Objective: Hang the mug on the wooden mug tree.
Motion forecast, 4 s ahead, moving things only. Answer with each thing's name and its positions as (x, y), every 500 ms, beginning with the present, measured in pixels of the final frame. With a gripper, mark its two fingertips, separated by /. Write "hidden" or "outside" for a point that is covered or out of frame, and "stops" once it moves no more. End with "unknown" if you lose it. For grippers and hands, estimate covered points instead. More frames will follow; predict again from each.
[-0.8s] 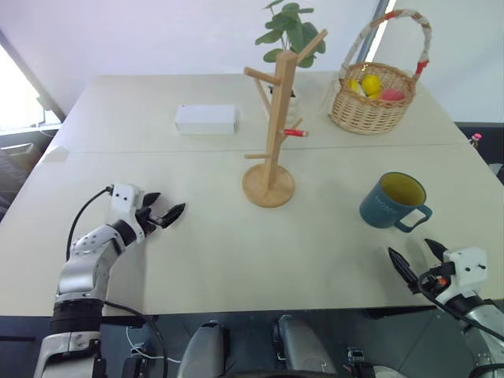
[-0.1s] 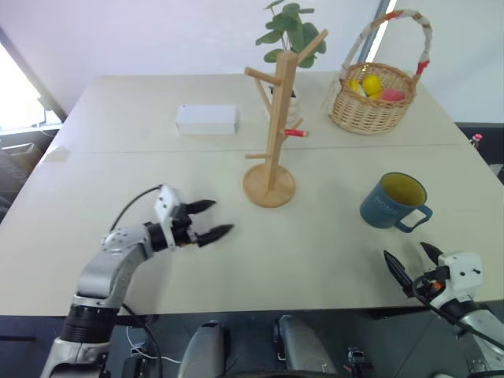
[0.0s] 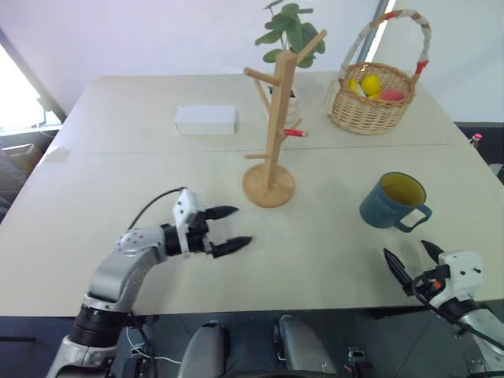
teal mug with yellow interior: (395, 202) (395, 202) (396, 201) (361, 199) (290, 190) (290, 171) (291, 156) (291, 159) (291, 162)
left gripper: (239, 209)/(253, 238) (283, 217)/(296, 254) (281, 216)/(294, 252) (270, 211)/(284, 245) (246, 198)/(262, 229) (230, 187)/(247, 214) (221, 180)/(240, 207) (216, 169)/(236, 195) (211, 158)/(232, 184)
right gripper: (383, 248)/(421, 240) (396, 224)/(439, 224) (404, 218)/(426, 218) (376, 201)/(383, 198) (305, 165)/(310, 156) (302, 146)/(307, 137) (306, 132)/(310, 123) (306, 134)/(316, 114) (307, 137)/(322, 105)

